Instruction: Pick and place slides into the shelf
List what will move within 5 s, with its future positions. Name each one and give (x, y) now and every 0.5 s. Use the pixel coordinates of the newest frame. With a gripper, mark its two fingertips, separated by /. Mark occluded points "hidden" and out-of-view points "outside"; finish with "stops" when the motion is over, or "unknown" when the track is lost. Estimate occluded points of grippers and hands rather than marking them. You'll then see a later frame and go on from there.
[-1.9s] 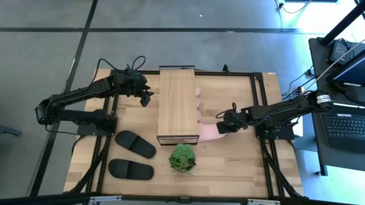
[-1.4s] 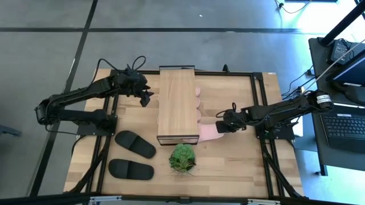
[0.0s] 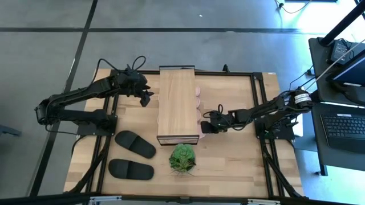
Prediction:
robot's left gripper: (151, 88)/(154, 93) (150, 88)/(154, 93) (150, 88)/(154, 93) (150, 88)/(154, 93) (150, 88)/(154, 93) (152, 87)/(155, 91) (152, 88)/(156, 92) (142, 89)/(147, 94) (132, 115)/(137, 121) (128, 135)/(134, 139) (129, 140)/(134, 145)
robot's right gripper: (203, 131)/(204, 131) (200, 132)/(200, 132) (198, 132)/(202, 132) (205, 128)/(210, 128) (208, 102)/(213, 100) (212, 89)/(215, 85) stops

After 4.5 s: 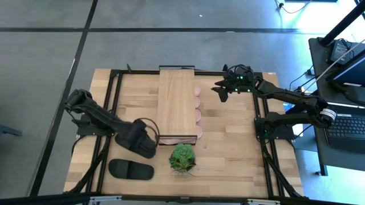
black slide: (135, 144) (135, 144) (135, 144) (135, 145) (133, 146) (132, 137) (144, 115) (160, 87) (173, 75) (184, 65) (189, 61)
robot's left gripper: (128, 135)/(134, 139) (129, 140)/(134, 145) (126, 141)/(132, 145) (124, 142)/(129, 146) (125, 146)/(125, 146) (122, 138)/(122, 138) (137, 112)/(137, 112) (149, 80)/(150, 80) (163, 68)/(163, 68) (175, 54)/(175, 54) (179, 52)/(179, 52)
robot's right gripper: (212, 88)/(215, 84) (212, 88)/(215, 84) (212, 88)/(215, 84) (212, 88)/(215, 84) (212, 88)/(215, 84) (211, 87)/(214, 83) (211, 87)/(214, 82) (210, 85)/(213, 81) (208, 89)/(210, 87) (205, 84)/(205, 82) (204, 80)/(204, 78)

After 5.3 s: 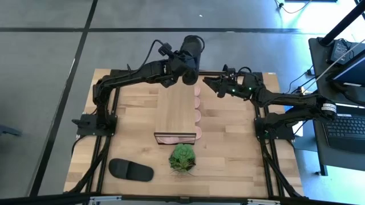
black slide: (191, 60) (197, 62) (199, 63) (199, 63) (199, 62) (198, 62) (196, 63) (195, 62) (193, 55) (185, 57) (182, 70)
robot's left gripper: (181, 51)/(181, 51) (189, 52)/(189, 52) (191, 52)/(191, 52) (191, 52)/(191, 52) (191, 53)/(192, 54) (191, 53)/(195, 57) (187, 56)/(192, 62) (169, 63)/(174, 70) (164, 67)/(169, 73) (156, 69)/(161, 74) (151, 73)/(156, 78)
robot's right gripper: (204, 80)/(204, 78) (203, 80)/(204, 78) (198, 82)/(199, 80) (198, 81)/(199, 79) (198, 81)/(198, 80) (198, 82)/(198, 81) (198, 81)/(199, 80) (198, 83)/(199, 82) (206, 72)/(206, 70) (197, 69)/(197, 68) (197, 81)/(196, 80)

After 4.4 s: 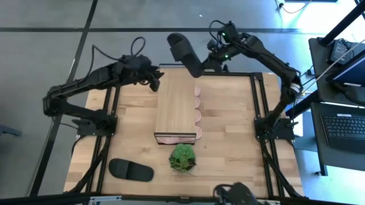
black slide: (185, 54) (183, 67) (180, 81) (179, 84) stops
robot's left gripper: (159, 68)/(163, 73) (151, 73)/(156, 77) (151, 74)/(155, 78) (151, 74)/(156, 79) (150, 76)/(155, 81) stops
robot's right gripper: (200, 69)/(200, 67) (197, 79)/(196, 78) (197, 86)/(196, 85) (195, 88)/(195, 88) (195, 91)/(194, 90) (195, 92)/(195, 91) (195, 91)/(195, 90) (196, 89)/(197, 86) (195, 77)/(196, 73) (202, 79)/(204, 76) (206, 77)/(211, 74)

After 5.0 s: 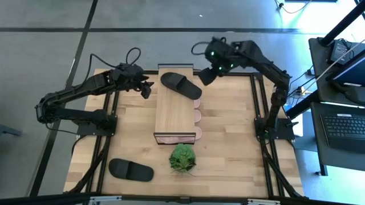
black slide: (181, 86) (181, 86) (181, 86) (181, 86) (181, 86) (180, 86) (179, 87) (177, 91) (177, 88) (179, 80) (177, 78)
robot's right gripper: (206, 77)/(211, 74) (203, 82)/(210, 79) (208, 82)/(213, 80) (199, 90)/(203, 91) (200, 93)/(203, 94) (199, 93)/(202, 95) (198, 94)/(200, 95) (198, 92)/(198, 92) (199, 85)/(199, 85) (200, 76)/(200, 76) (200, 75)/(200, 75)

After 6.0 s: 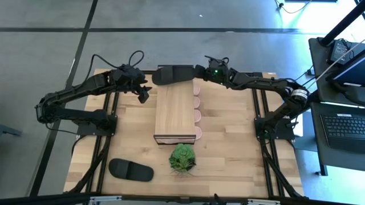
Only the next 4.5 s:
robot's left gripper: (148, 82)/(152, 88) (148, 82)/(151, 88) (148, 82)/(151, 88) (148, 82)/(151, 88) (146, 84)/(150, 89) (147, 96)/(151, 102) (135, 124)/(139, 131) (127, 157)/(133, 162) (124, 167)/(131, 171) (120, 163)/(126, 166)
robot's right gripper: (195, 71)/(195, 71) (196, 71)/(196, 71) (195, 71)/(197, 71) (194, 70)/(199, 71) (200, 78)/(204, 76) (210, 81)/(213, 77) (211, 76)/(215, 71) (210, 70)/(213, 65) stops

